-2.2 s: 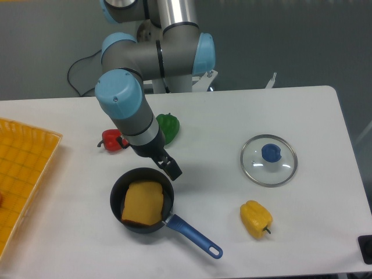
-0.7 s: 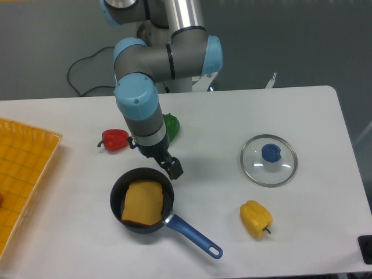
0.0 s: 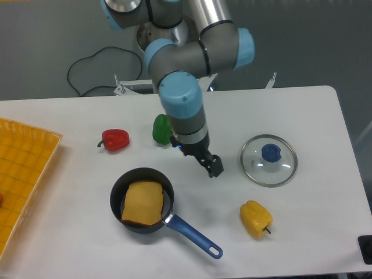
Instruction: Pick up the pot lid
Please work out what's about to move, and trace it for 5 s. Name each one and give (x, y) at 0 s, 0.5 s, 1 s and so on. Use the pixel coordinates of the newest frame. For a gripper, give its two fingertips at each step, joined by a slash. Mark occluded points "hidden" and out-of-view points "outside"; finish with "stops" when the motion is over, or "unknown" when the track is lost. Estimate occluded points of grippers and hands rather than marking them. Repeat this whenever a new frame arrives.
gripper: (215, 174)/(191, 154) (218, 177)/(201, 152) (207, 183)/(197, 155) (220, 184)/(213, 155) (226, 183)/(225, 154) (241, 176)/(241, 148) (251, 173)/(251, 145) stops

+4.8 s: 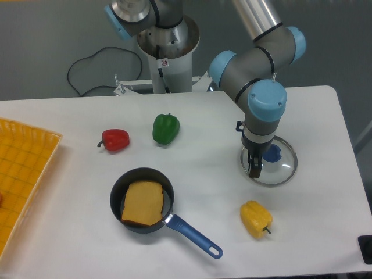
gripper: (252, 173)/(251, 145) (251, 173)/(250, 145) (251, 173)/(250, 145) (249, 172)/(248, 144) (253, 164)/(250, 136) (258, 152)/(253, 124) (259, 150)/(253, 122) (258, 151)/(251, 123) (258, 153)/(251, 125) (248, 165)/(238, 138) (248, 165)/(237, 137)

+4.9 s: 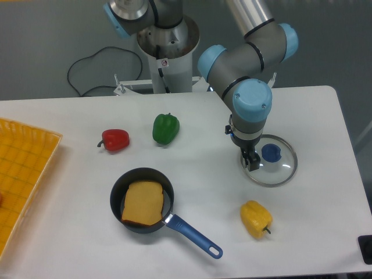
gripper: (248, 164)/(237, 137) (248, 164)/(236, 137) (250, 164)/(238, 137) (252, 162)/(240, 135) (252, 162)/(240, 135) (262, 155)/(250, 128) (270, 157)/(266, 129) (274, 161)/(269, 134) (274, 163)/(266, 136) (274, 164)/(266, 138) (275, 168)/(268, 142)

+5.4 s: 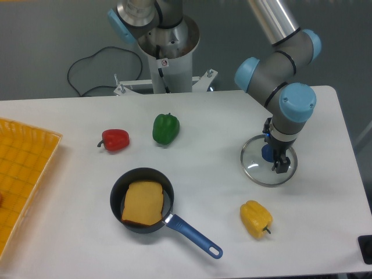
glass pot lid with blue knob: (269, 160) (269, 160) (269, 160) (269, 160) (269, 160) (269, 159) (268, 156) (266, 152) (260, 149) (251, 149) (233, 152)
gripper: (275, 168)/(268, 142) (274, 167)/(267, 141) (274, 168)/(267, 142) (273, 167)/(268, 144) (274, 161)/(270, 147) (275, 160)/(271, 148) (272, 156)/(268, 144) (272, 151)/(268, 139) (265, 151)/(260, 138) (258, 148)/(252, 135) (243, 150)/(236, 137)

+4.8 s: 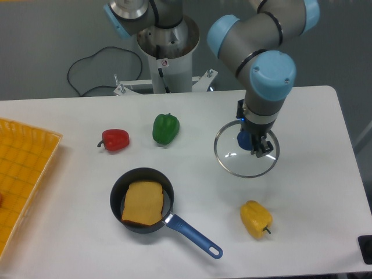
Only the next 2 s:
glass pot lid with blue knob: (246, 148) (217, 157) (187, 166) (166, 179) (153, 181)
gripper: (253, 147)/(246, 135) (226, 153)/(218, 141) (193, 162)/(183, 151) (172, 177)/(162, 166) (154, 178)/(143, 169)

